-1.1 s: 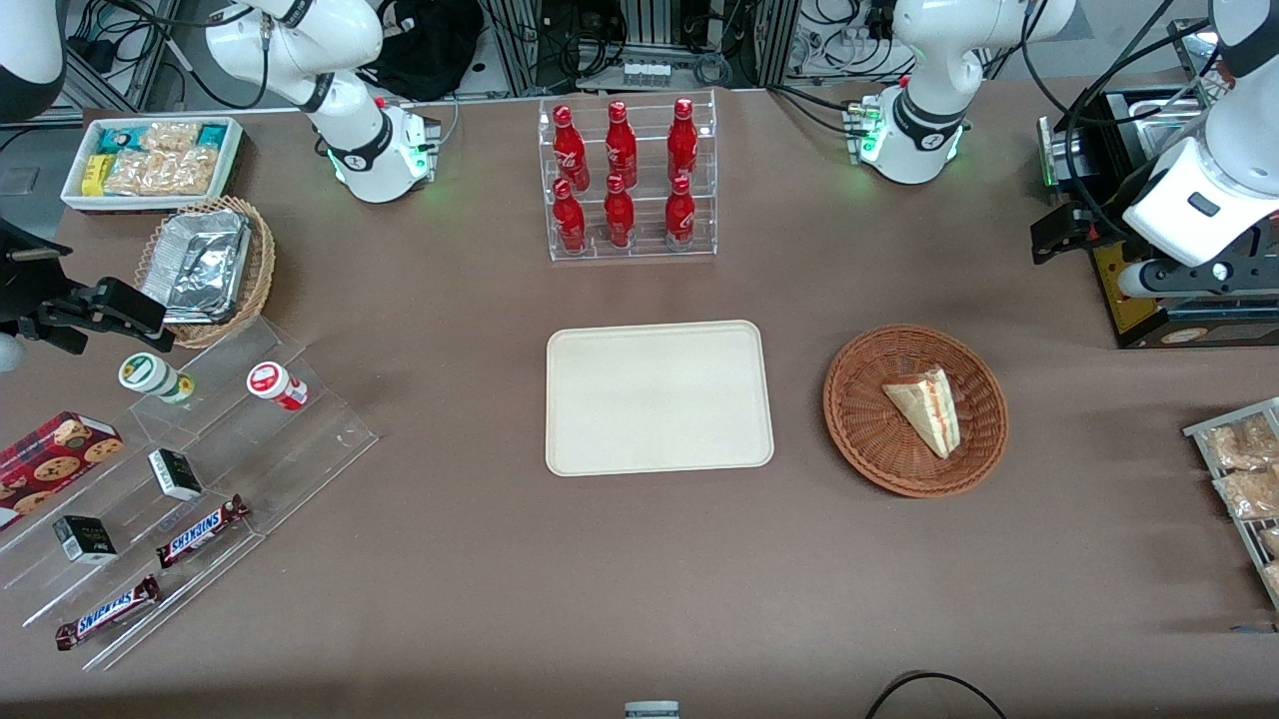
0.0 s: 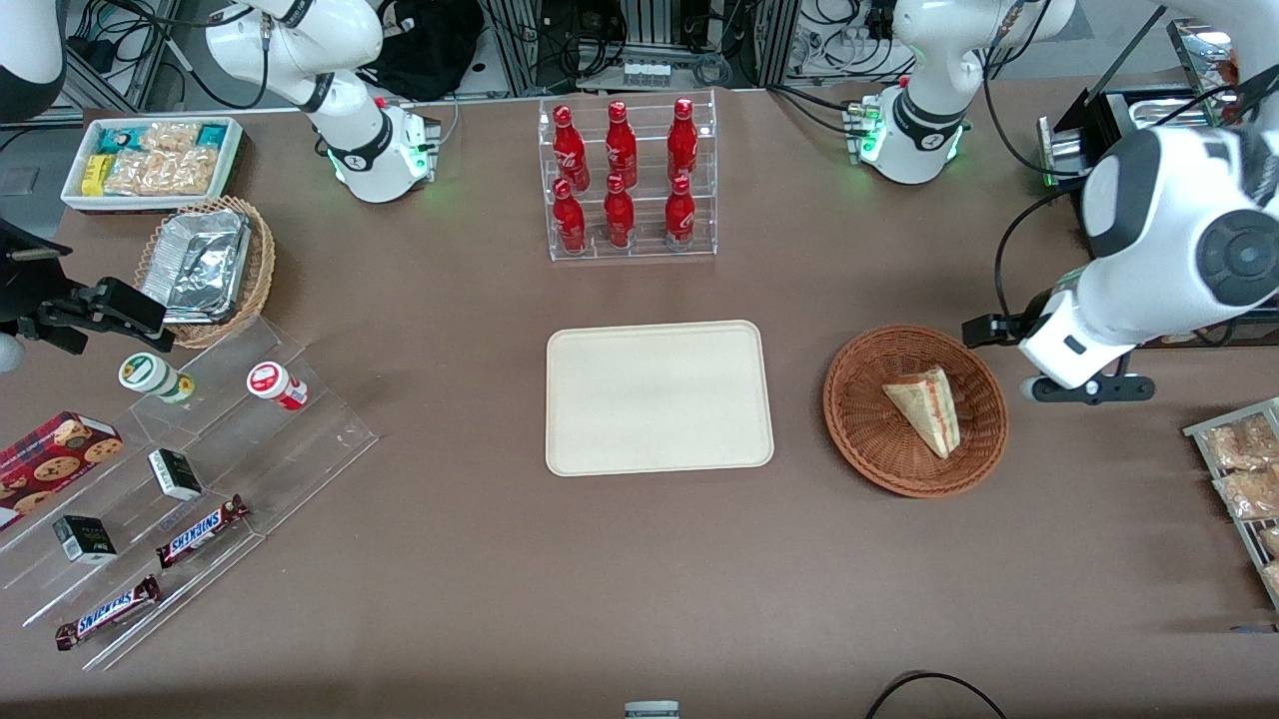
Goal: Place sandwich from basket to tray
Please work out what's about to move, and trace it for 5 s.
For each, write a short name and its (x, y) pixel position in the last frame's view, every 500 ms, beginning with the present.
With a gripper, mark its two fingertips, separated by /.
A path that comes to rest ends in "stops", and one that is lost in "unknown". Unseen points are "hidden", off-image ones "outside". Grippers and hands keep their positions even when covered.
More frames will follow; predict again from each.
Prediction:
wrapped triangular sandwich: (925, 409) (925, 409) (925, 409) (925, 409) (925, 409) (913, 394) (838, 392) (743, 396) (677, 401) (666, 401) (654, 400)
gripper: (972, 342)/(1039, 340) (934, 376)/(991, 364) (922, 391)/(965, 360) (907, 401)/(946, 368) (916, 396)/(936, 380) (925, 377)/(935, 370) (840, 360)/(849, 357) (749, 370)/(757, 368) (675, 377)/(683, 375) (650, 374)/(658, 372) (625, 378)/(669, 367)

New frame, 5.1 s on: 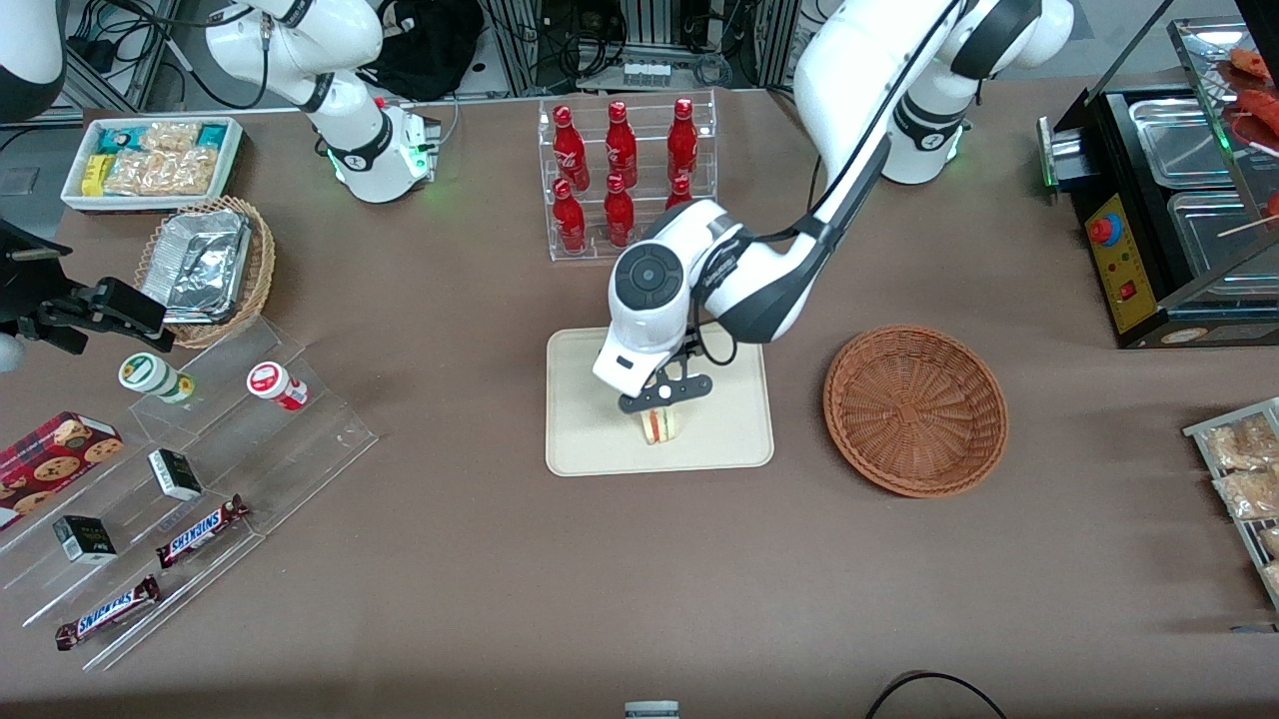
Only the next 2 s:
gripper: (626, 375)/(679, 361) (689, 377)/(746, 357) (768, 395)/(829, 376) (848, 377)/(914, 362) (917, 330)/(989, 321)

